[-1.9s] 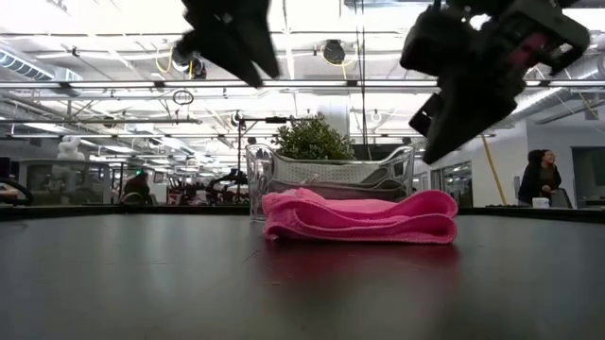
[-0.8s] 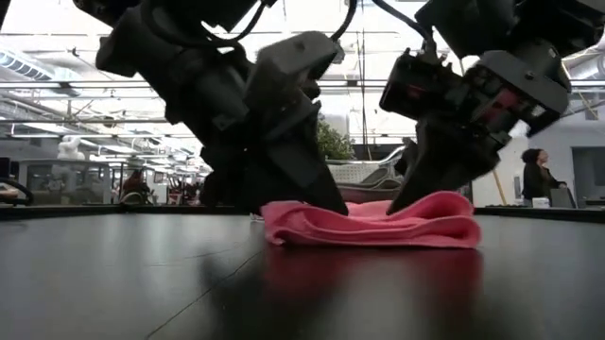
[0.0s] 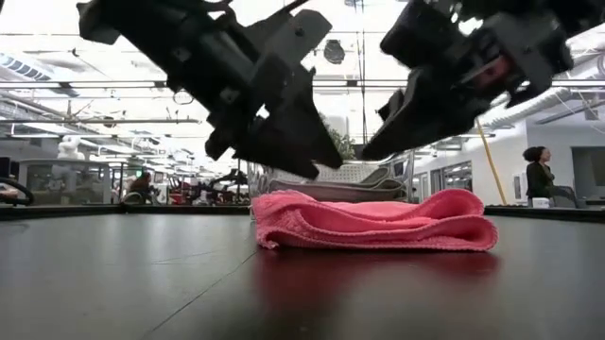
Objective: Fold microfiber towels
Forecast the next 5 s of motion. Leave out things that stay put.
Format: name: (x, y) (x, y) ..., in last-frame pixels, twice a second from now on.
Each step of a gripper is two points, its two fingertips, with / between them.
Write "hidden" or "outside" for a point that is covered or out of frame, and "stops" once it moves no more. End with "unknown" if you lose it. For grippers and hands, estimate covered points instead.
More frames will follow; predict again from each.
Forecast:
pink microfiber towel: (372, 222) (367, 222) (349, 224) (361, 223) (361, 223) (361, 223) (386, 225) (389, 220) (389, 219) (385, 218) (384, 218)
robot's left gripper: (320, 173)/(341, 161) (315, 209)/(334, 208) (291, 246)/(308, 250) (288, 249)/(305, 254) (290, 248)/(308, 251) (288, 250)/(306, 254) (288, 250)/(306, 254) (288, 249)/(306, 253) (292, 247)/(310, 250) (338, 156)/(357, 143) (339, 185)/(360, 171)
robot's right gripper: (368, 156)/(368, 156) (331, 216)/(331, 216) (363, 279)/(363, 279) (434, 238)/(434, 238) (357, 167)/(357, 167) (271, 208)/(271, 208) (369, 283)/(369, 283) (468, 236)/(468, 236) (432, 175)/(432, 175) (434, 198)/(434, 198) (394, 180)/(394, 180)

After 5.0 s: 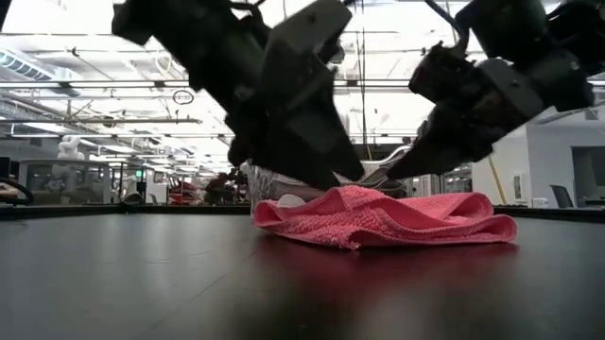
pink microfiber towel: (384, 218) (384, 218) (388, 222) (379, 221) (376, 221) (376, 221) (376, 221) (378, 222) (387, 225) (394, 224) (401, 224)
robot's left gripper: (339, 185)/(360, 171) (336, 212)/(359, 201) (321, 227)/(345, 212) (306, 231)/(329, 217) (274, 177)/(293, 168) (266, 196)/(284, 186) (276, 193)/(291, 181) (278, 238)/(297, 227) (254, 241)/(290, 217) (266, 241)/(310, 209) (294, 232)/(329, 204)
robot's right gripper: (394, 180)/(394, 180) (364, 195)/(364, 195) (352, 225)/(352, 225) (347, 219)/(347, 219) (377, 164)/(377, 164) (401, 127)/(400, 127) (409, 132)/(406, 140) (452, 120)/(448, 137) (572, 157)/(558, 175) (600, 225)/(589, 238) (505, 209)/(504, 223)

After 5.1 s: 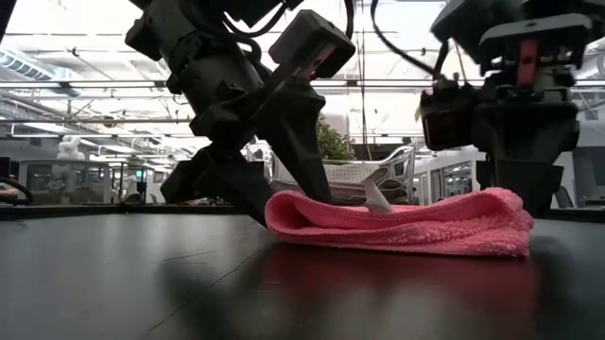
pink microfiber towel: (403, 224) (404, 221) (410, 222) (418, 222) (420, 222) (420, 222) (417, 223) (411, 224) (407, 223) (392, 187) (367, 127)
robot's left gripper: (292, 233)/(327, 205) (299, 231)/(331, 205) (305, 228)/(336, 203) (307, 227)/(338, 203) (305, 228)/(336, 204) (306, 227)/(336, 204) (306, 227)/(337, 204) (312, 224)/(342, 200) (327, 213)/(329, 211) (333, 202)/(334, 201) (339, 129)/(339, 128)
robot's right gripper: (504, 210)/(504, 224) (422, 119)/(419, 138) (439, 132)/(439, 158) (487, 202)/(496, 233) (458, 133)/(470, 178) (487, 201)/(499, 227) (465, 202)/(478, 232) (481, 229)/(494, 256) (478, 254)/(478, 256) (450, 224)/(450, 224) (393, 132)/(393, 132)

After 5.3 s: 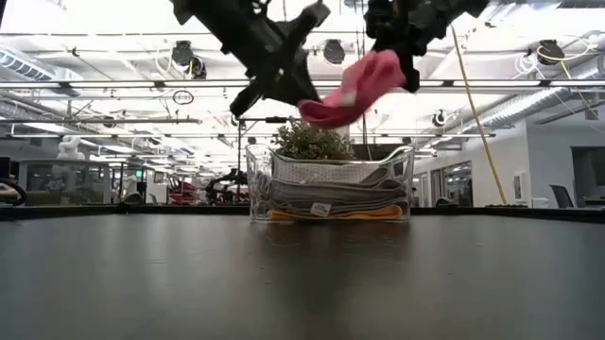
pink microfiber towel: (352, 91) (336, 137) (336, 153) (337, 161) (336, 166) (335, 167) (335, 167) (331, 170) (324, 172) (320, 172) (318, 174)
clear plastic bin: (330, 185) (330, 185) (330, 185) (330, 185) (330, 185) (330, 185) (330, 185) (326, 185) (319, 185) stops
folded grey towels: (336, 195) (336, 195) (336, 195) (336, 195) (336, 195) (336, 195) (336, 195) (332, 197) (324, 197) stops
folded orange towel: (336, 213) (336, 213) (336, 213) (336, 213) (336, 213) (336, 213) (336, 213) (332, 213) (325, 213) stops
robot's left gripper: (323, 111)/(323, 111) (311, 128)/(311, 128) (306, 158)/(307, 157) (307, 161)/(308, 160) (305, 163)/(313, 158) (296, 125)/(307, 120) (303, 143)/(315, 138) (286, 169)/(297, 168) (280, 164)/(291, 163) (296, 140)/(307, 136) (280, 173)/(291, 173)
robot's right gripper: (361, 78)/(361, 78) (355, 125)/(355, 125) (351, 132)/(351, 132) (360, 154)/(361, 155) (359, 140)/(363, 145) (350, 137)/(352, 142) (346, 145)/(347, 147) (359, 166)/(361, 167) (360, 151)/(361, 151) (349, 136)/(350, 138) (345, 133)/(347, 135)

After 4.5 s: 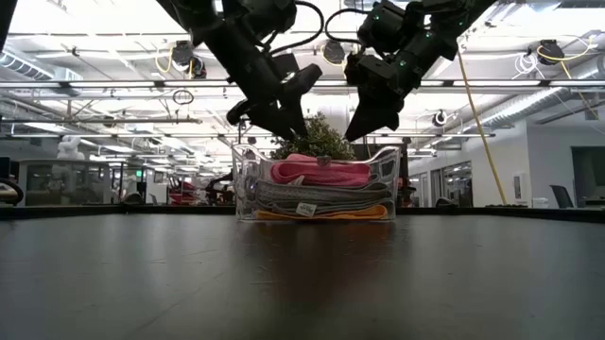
pink microfiber towel: (320, 172) (318, 174) (302, 175) (302, 175) (302, 175) (302, 175) (303, 176) (303, 176) (312, 177) (320, 178) (320, 178)
clear plastic bin: (316, 185) (316, 185) (300, 185) (300, 185) (300, 185) (300, 185) (300, 185) (300, 185) (307, 185) (315, 185) (315, 185)
folded grey towels: (321, 197) (321, 197) (305, 198) (305, 198) (305, 198) (305, 198) (305, 198) (305, 198) (313, 199) (320, 199) (320, 199)
folded orange towel: (322, 213) (322, 213) (305, 213) (305, 213) (305, 213) (305, 213) (305, 213) (305, 213) (313, 214) (320, 214) (320, 214)
robot's left gripper: (296, 140)/(307, 136) (280, 173)/(291, 173) (272, 138)/(283, 137) (245, 114)/(250, 114) (250, 106)/(250, 106) (230, 108)/(230, 108) (218, 97)/(219, 97) stops
robot's right gripper: (349, 136)/(350, 138) (345, 133)/(347, 135) (343, 130)/(344, 132) (358, 119)/(358, 119) (332, 133)/(332, 133) (300, 159)/(300, 159) (301, 179)/(301, 179) (304, 143)/(304, 143) (334, 181)/(334, 181) (323, 150)/(323, 150) (319, 170)/(319, 170)

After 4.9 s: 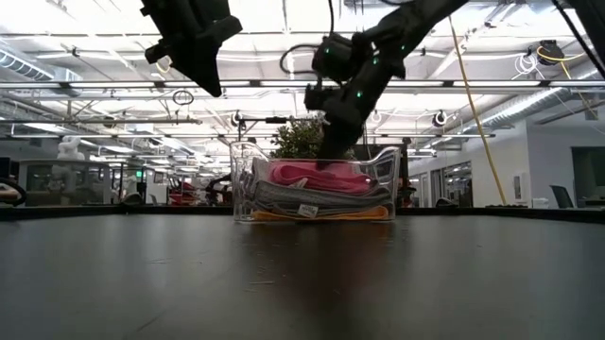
pink microfiber towel: (320, 178) (320, 178) (320, 178) (314, 177) (307, 177) (313, 176) (315, 176) (311, 176) (307, 176) stops
clear plastic bin: (315, 185) (315, 185) (315, 185) (309, 185) (301, 185) (307, 184) (308, 184) (305, 184) (301, 184) stops
folded grey towels: (320, 199) (320, 199) (320, 199) (314, 199) (307, 199) (313, 199) (315, 199) (312, 199) (308, 199) stops
folded orange towel: (320, 214) (320, 214) (320, 214) (315, 214) (308, 214) (314, 215) (316, 215) (312, 215) (308, 215) stops
robot's left gripper: (220, 96)/(221, 96) (215, 100)/(215, 100) (201, 156)/(201, 156) (206, 171)/(206, 171) (224, 161)/(225, 161) (225, 152)/(226, 152) (194, 141)/(194, 141) (186, 153)/(186, 154) (188, 157)/(189, 157) (184, 130)/(184, 130) (175, 107)/(175, 107)
robot's right gripper: (320, 165)/(320, 165) (334, 141)/(334, 141) (426, 152)/(426, 152) (398, 172)/(398, 172) (391, 166)/(391, 166) (398, 160)/(398, 160) (402, 125)/(402, 125) (393, 162)/(393, 162) (386, 159)/(386, 159) (392, 102)/(392, 102) (443, 17)/(443, 17)

